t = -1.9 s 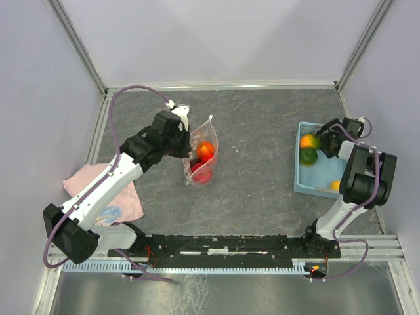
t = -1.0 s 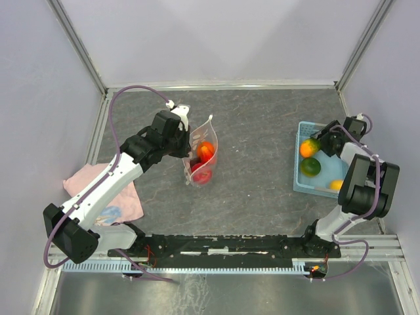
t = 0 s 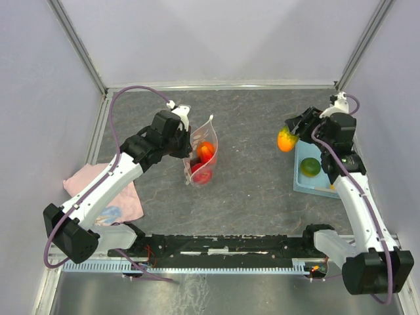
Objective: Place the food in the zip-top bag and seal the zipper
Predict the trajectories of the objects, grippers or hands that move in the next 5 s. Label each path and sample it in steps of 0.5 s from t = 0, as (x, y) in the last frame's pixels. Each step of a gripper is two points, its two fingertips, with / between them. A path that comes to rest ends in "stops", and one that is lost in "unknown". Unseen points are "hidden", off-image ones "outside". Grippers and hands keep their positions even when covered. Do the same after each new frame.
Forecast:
green and orange mango: (288, 137) (247, 133) (207, 136) (202, 138) (202, 145) (201, 148) (199, 149) (200, 149) (207, 151) stops
clear zip-top bag: (201, 154) (201, 154) (201, 154) (201, 154) (201, 155) (202, 156) (202, 156) (204, 155) (208, 155) stops
red apple: (201, 173) (201, 173) (201, 173) (201, 173) (202, 173) (203, 173) (202, 173) (204, 173) (212, 173) stops
orange-red pepper: (205, 152) (205, 152) (205, 152) (206, 153) (206, 155) (206, 156) (206, 156) (209, 155) (218, 154) (224, 155) (221, 156)
robot's right gripper: (288, 121)/(300, 125) (242, 120)/(254, 120) (201, 124)/(214, 120) (195, 127)/(209, 123) (197, 135)/(210, 132) (193, 133)/(211, 130) (200, 135)/(219, 130) (217, 134)/(232, 130) (220, 134)/(220, 134) (223, 130)/(224, 129) (228, 131)/(240, 126)

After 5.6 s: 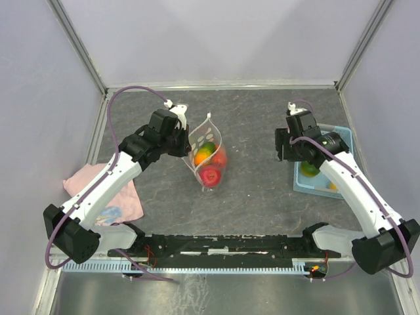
round dark green fruit: (310, 167) (310, 167) (310, 167) (311, 168) (311, 165) (298, 150) (258, 131) (216, 129) (204, 138) (212, 139) (208, 146)
robot's right gripper: (277, 155)/(295, 155) (305, 154)/(324, 164) (306, 157)/(324, 169) (301, 163)/(318, 174) (304, 163)/(320, 172) (290, 148)/(309, 153) (252, 132)/(270, 129) (209, 136)/(223, 126) (197, 146)/(210, 136) (206, 141)/(222, 133) (207, 143)/(224, 133)

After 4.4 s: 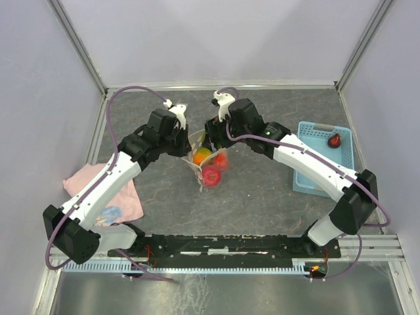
round dark green fruit: (211, 138) (210, 144) (201, 155) stops
robot's right gripper: (205, 143)/(220, 135) (208, 143)/(225, 134) (208, 141)/(226, 132) (224, 138)/(243, 129) (275, 131)/(298, 129) (311, 136)/(332, 142) (329, 140)/(346, 149) (331, 147)/(345, 154) (329, 142)/(342, 148) (326, 139)/(338, 144) (324, 139)/(335, 144)

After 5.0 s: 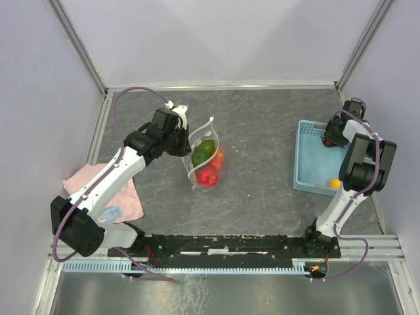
green and orange mango: (205, 150) (205, 150) (205, 150) (205, 150) (205, 150) (205, 150) (204, 151) (205, 150) (207, 149) (213, 147) (211, 148)
small dark red fig: (329, 140) (319, 139) (288, 133) (239, 133) (203, 136) hidden hidden hidden hidden hidden hidden
red apple: (207, 177) (207, 177) (207, 177) (207, 177) (207, 177) (208, 177) (210, 177) (211, 177) (211, 176) (217, 172) (214, 175)
orange-red pepper: (215, 159) (215, 159) (215, 159) (215, 159) (215, 159) (215, 159) (217, 158) (217, 157) (217, 157) (223, 154) (221, 156)
robot's right gripper: (324, 139)/(334, 144) (316, 137)/(327, 142) (283, 133)/(294, 134) (234, 134)/(244, 129) (198, 141)/(207, 134) (203, 144)/(214, 138) (207, 142)/(223, 134) (218, 137)/(232, 130) (221, 139)/(225, 137) (224, 133)/(224, 133) (225, 137)/(235, 132)

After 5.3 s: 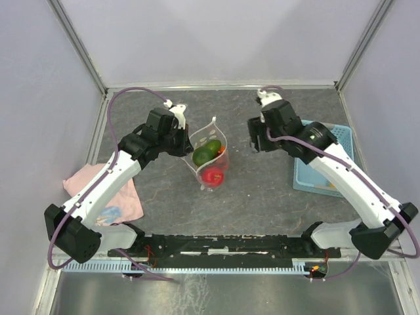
yellow lemon: (338, 184) (338, 184) (338, 184) (338, 184) (338, 184) (338, 184) (328, 182) (322, 178) (322, 181) (323, 185) (318, 182)
robot's right gripper: (251, 143)/(268, 139) (287, 161)/(310, 165) (321, 166)/(340, 181) (332, 179)/(346, 197) (335, 165)/(350, 184) (327, 170)/(341, 187) (320, 174)/(334, 190) (318, 168)/(330, 180) (310, 161)/(325, 172) (314, 170)/(333, 182) (306, 178)/(323, 190)

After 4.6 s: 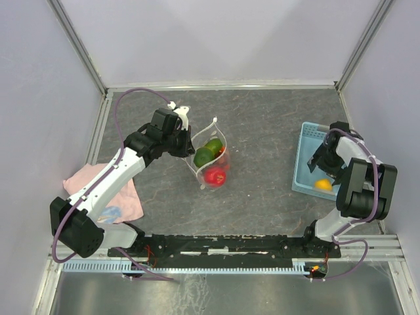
yellow lemon: (323, 185) (317, 182) (315, 178) (308, 160) (273, 141) (238, 137) (214, 143) (213, 151) (218, 161) stops
robot's right gripper: (313, 172)/(332, 184) (305, 178)/(322, 190) (308, 176)/(320, 184) (303, 156)/(318, 163) (265, 136)/(281, 138) (214, 133)/(229, 130) (197, 139)/(213, 135) (200, 137)/(219, 134) (206, 140)/(226, 134) (222, 144)/(240, 139) (228, 139)/(228, 139)

